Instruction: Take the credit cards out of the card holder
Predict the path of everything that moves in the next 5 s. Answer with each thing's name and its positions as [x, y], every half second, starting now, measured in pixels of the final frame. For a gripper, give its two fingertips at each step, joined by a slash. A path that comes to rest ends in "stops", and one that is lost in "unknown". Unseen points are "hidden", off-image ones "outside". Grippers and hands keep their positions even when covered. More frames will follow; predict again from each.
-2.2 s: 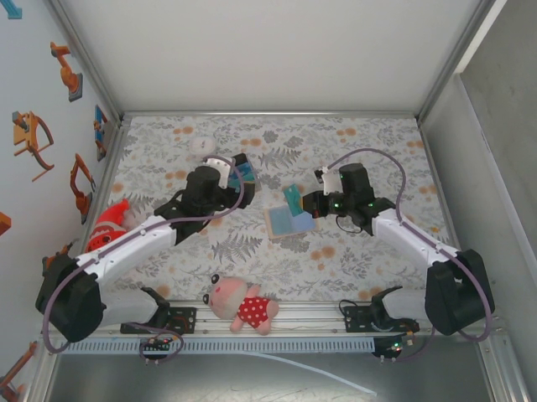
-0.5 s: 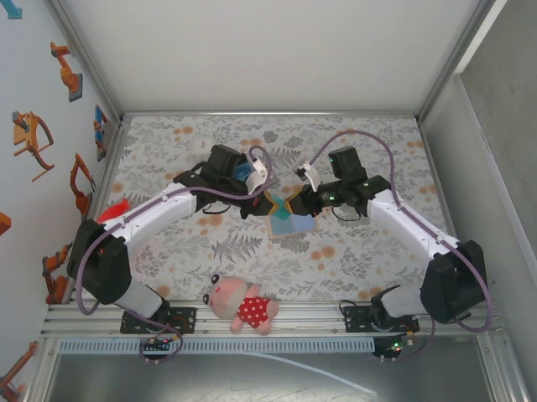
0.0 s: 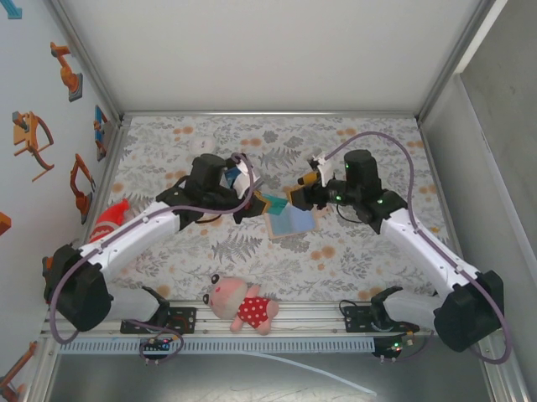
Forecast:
teal credit card 1: [272, 203] [250, 186] [259, 172] [265, 173] [266, 180] [267, 186] [268, 193] [247, 178] [240, 172] stops
robot's left gripper: [269, 205]/[269, 205] [250, 188]/[250, 188] [257, 174]/[257, 175] [261, 174]/[264, 176] [248, 161]/[259, 173] [259, 186]/[264, 194] [264, 194]/[264, 194] [244, 182]/[244, 182] [238, 171]/[238, 171] [236, 169]/[236, 169] [237, 177]/[237, 177]
robot's right gripper: [287, 192]/[298, 182] [285, 176]/[297, 171] [270, 177]/[275, 174] [267, 174]/[267, 174] [270, 187]/[270, 187] [270, 194]/[270, 194] [269, 195]/[269, 194] [282, 183]/[298, 175] [296, 176]/[324, 172] [304, 173]/[334, 171] [305, 173]/[335, 171]

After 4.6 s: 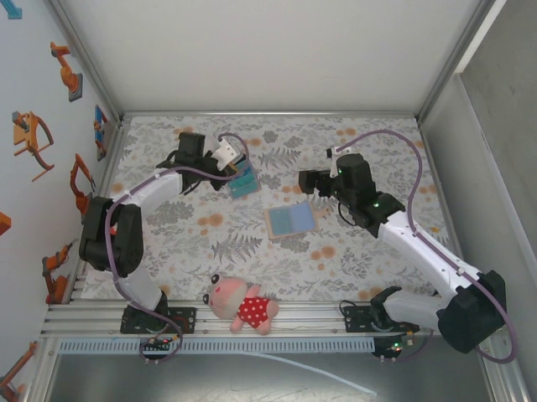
teal credit card 1: [238, 171] [241, 174] [243, 178] stops
robot's left gripper: [236, 171]/[236, 171] [238, 177]/[238, 177] [241, 178]/[241, 178] [241, 177]/[242, 181] [237, 170]/[243, 182] [223, 167]/[241, 190] [193, 175]/[222, 190] [176, 181]/[207, 187] [162, 185]/[194, 184] [153, 187]/[185, 181] [148, 189]/[178, 179]
robot's right gripper: [304, 173]/[334, 171] [305, 174]/[335, 171] [305, 174]/[335, 172] [305, 174]/[335, 172] [306, 175]/[334, 173] [309, 179]/[339, 178] [314, 196]/[345, 197] [303, 220]/[331, 217] [288, 225]/[317, 218] [283, 229]/[311, 219] [282, 232]/[308, 223]

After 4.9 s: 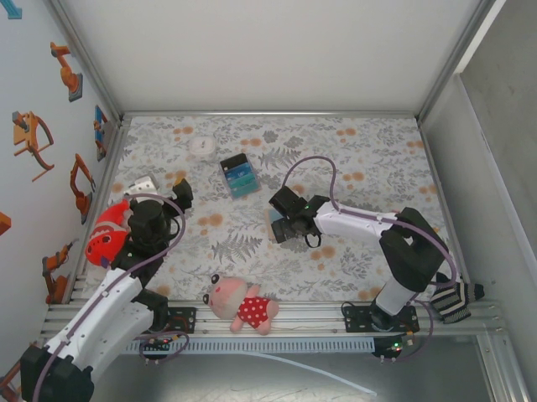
robot's left gripper: [148, 189]/[179, 180] [148, 189]/[178, 179] [152, 190]/[181, 181] [152, 191]/[182, 182] [153, 193]/[183, 185] [153, 192]/[183, 184] [153, 185]/[183, 177] [157, 181]/[187, 174] [175, 179]/[206, 177] [198, 181]/[227, 185] [220, 182]/[248, 194]
robot's right gripper: [282, 232]/[309, 222] [283, 233]/[305, 225] [283, 231]/[299, 225] [274, 228]/[288, 221] [273, 231]/[287, 224] [274, 229]/[288, 224] [281, 225]/[288, 223] [290, 219]/[297, 217] [298, 217]/[306, 216] [304, 217]/[312, 216] [315, 215]/[322, 215]

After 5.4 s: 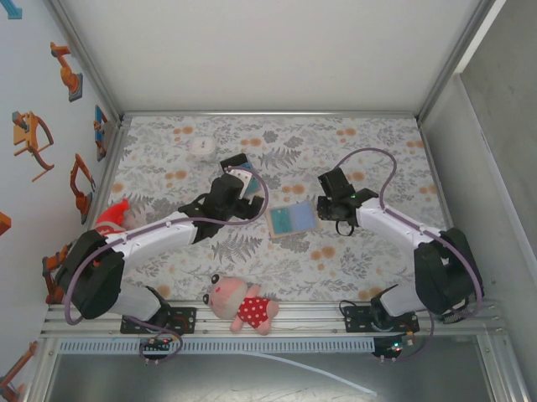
robot's left gripper: [230, 185]/[256, 198] [238, 192]/[263, 206] [241, 195]/[265, 210] [242, 197]/[267, 212] [245, 200]/[268, 215] [247, 202]/[269, 218] stops
robot's right gripper: [324, 209]/[332, 209] [322, 209]/[330, 209] [306, 210]/[313, 211] [301, 210]/[307, 211] [296, 211]/[300, 211] [296, 211]/[299, 212] [294, 212]/[297, 213] [289, 218]/[292, 218] [289, 220]/[292, 221] [287, 218]/[289, 219] [287, 218]/[287, 218]

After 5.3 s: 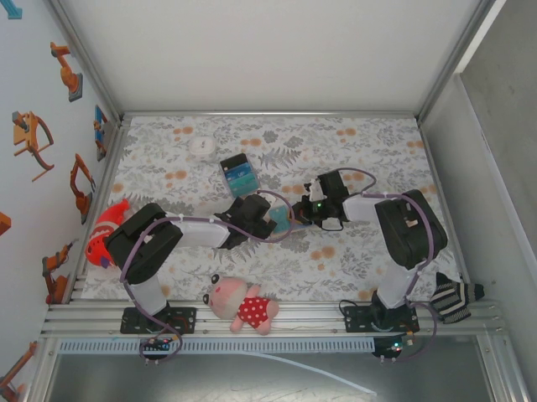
teal credit card 2: [280, 219] [282, 219] [284, 218] [286, 218] [287, 217] [288, 217] [288, 217] [289, 217] [294, 215] [298, 209] [303, 203]
robot's left gripper: [248, 204]/[269, 222] [248, 204]/[269, 222] [251, 198]/[273, 216] [259, 196]/[280, 214] [260, 197]/[280, 215] [258, 197]/[278, 216] [258, 197]/[278, 217] [258, 197]/[278, 217] [258, 197]/[278, 216] [256, 198]/[276, 217] [245, 182]/[270, 199]
robot's right gripper: [287, 217]/[287, 217] [291, 217]/[291, 217] [292, 217]/[292, 217] [291, 216]/[291, 216] [292, 216]/[292, 216] [297, 214]/[297, 214] [295, 215]/[296, 216] [288, 217]/[290, 218] [294, 217]/[294, 217] [302, 210]/[302, 210] [306, 204]/[306, 204]

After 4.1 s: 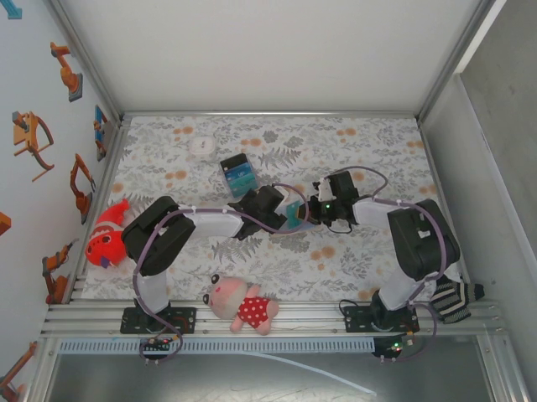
teal credit card 2: [294, 214] [299, 208] [304, 202] [295, 206] [286, 211] [277, 213] [271, 207] [254, 188] [261, 176] [266, 184] [271, 191]
robot's left gripper: [258, 197]/[278, 216] [255, 197]/[275, 216] [241, 179]/[267, 196] [236, 173]/[260, 191] [264, 188]/[274, 207] [273, 209]/[273, 209] [269, 205]/[269, 205] [251, 187]/[251, 187] [253, 177]/[253, 177] [259, 175]/[259, 175] [247, 166]/[258, 180]
robot's right gripper: [296, 215]/[296, 215] [303, 208]/[303, 208] [306, 203]/[306, 203] [294, 201]/[294, 201] [280, 212]/[280, 212] [281, 214]/[281, 214] [277, 207]/[287, 196] [288, 182]/[303, 173] [272, 179]/[278, 171] [272, 174]/[272, 172] [277, 187]/[277, 187]

